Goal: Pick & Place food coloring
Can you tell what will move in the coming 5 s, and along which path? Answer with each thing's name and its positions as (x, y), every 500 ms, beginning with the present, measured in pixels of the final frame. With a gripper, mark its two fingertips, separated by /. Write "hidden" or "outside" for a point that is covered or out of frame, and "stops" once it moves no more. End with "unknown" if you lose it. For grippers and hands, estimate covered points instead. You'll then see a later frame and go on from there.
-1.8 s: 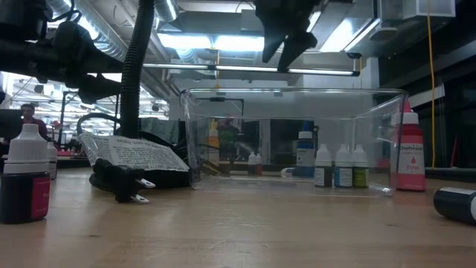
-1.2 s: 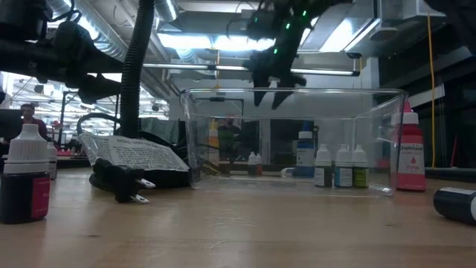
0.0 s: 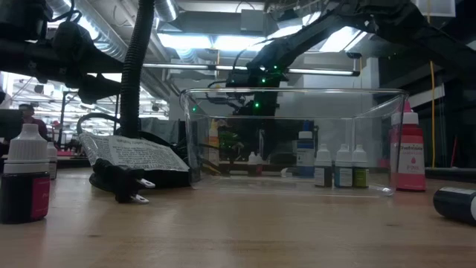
small dropper bottle with red label: (259, 165) (259, 165) (259, 165) (261, 134) (271, 114) (283, 99) (295, 85) (304, 117) (300, 143) (296, 161) (301, 164)
robot's right gripper: (248, 159)/(264, 159) (250, 161)/(262, 161) (255, 161)/(259, 161) (261, 132)/(263, 132) (260, 99)/(262, 100) (285, 76)/(287, 78) (293, 83)/(295, 85) (301, 116)/(302, 118) (297, 145)/(299, 145) (299, 164)/(300, 163) (298, 164)/(299, 163)

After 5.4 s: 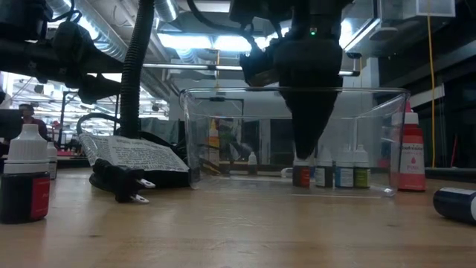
small dark dropper bottle: (252, 165) (252, 165) (252, 165) (252, 165) (252, 165) (252, 165) (252, 165) (252, 165) (252, 165) (252, 165) (255, 151)
robot's right gripper: (300, 161)/(303, 161) (289, 113)/(293, 117) (272, 60)/(281, 75) (246, 76)/(262, 86) (241, 111)/(259, 115) (241, 139)/(257, 140) (242, 151)/(255, 152) (244, 159)/(256, 159) (246, 162)/(256, 161) (249, 162)/(254, 161) (252, 158)/(255, 158)

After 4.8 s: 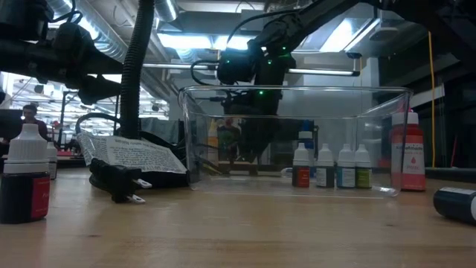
small dark dropper bottle: (253, 165) (257, 130) (262, 94) (267, 58) (267, 63) (274, 99) (279, 137) (281, 156) (282, 162) (283, 166) (282, 172)
robot's right gripper: (250, 161)/(253, 161) (253, 139)/(255, 140) (257, 90)/(260, 91) (265, 51)/(267, 55) (270, 59)/(272, 62) (270, 95)/(271, 97) (274, 134)/(275, 135) (275, 157)/(276, 157) (276, 151)/(276, 151) (279, 151)/(279, 151) (280, 150)/(279, 152)

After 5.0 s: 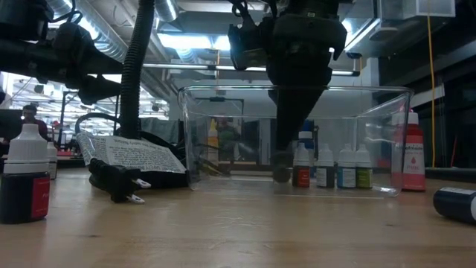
small dark dropper bottle: (282, 172) (266, 178) stops
large blue food coloring bottle: (306, 152) (306, 152) (306, 152) (306, 152) (306, 152) (306, 152) (306, 152) (306, 151) (304, 138) (301, 97) (319, 79)
robot's right gripper: (280, 150)/(279, 152) (280, 144)/(280, 146) (281, 72)/(287, 78) (283, 81)/(303, 86) (286, 112)/(309, 113) (295, 138)/(318, 136) (292, 138)/(310, 138) (297, 138)/(307, 138) (298, 125)/(306, 125) (290, 79)/(298, 81) (310, 48)/(317, 53)

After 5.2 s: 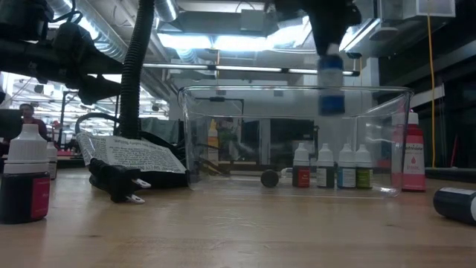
large blue food coloring bottle: (331, 78) (332, 130) (333, 142) stops
large pink food coloring bottle: (408, 150) (408, 150) (408, 150) (408, 150) (408, 150) (408, 150) (408, 150) (408, 150) (408, 150) (415, 143) (418, 100)
robot's right gripper: (322, 58)/(329, 63) (328, 107)/(335, 110) (323, 124)/(331, 126) (325, 100)/(337, 106) (363, 61)/(375, 71) (434, 90)/(424, 98) (439, 112)/(413, 117) (422, 128)/(397, 132) (416, 134)/(393, 137) (411, 132)/(401, 134) (431, 83)/(421, 88)

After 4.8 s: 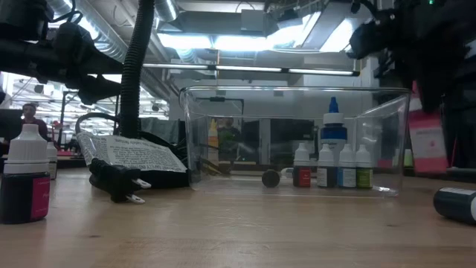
large pink food coloring bottle: (426, 134) (405, 49) (307, 33) (283, 84) (288, 107) (293, 130) (302, 142) (307, 144) stops
robot's right gripper: (429, 115)/(419, 118) (410, 31)/(402, 39) (313, 13)/(310, 22) (286, 66)/(284, 71) (277, 98)/(278, 101) (291, 119)/(292, 120) (298, 122)/(300, 124) (307, 125)/(309, 127) (303, 81)/(306, 85) (354, 21)/(361, 36) outside

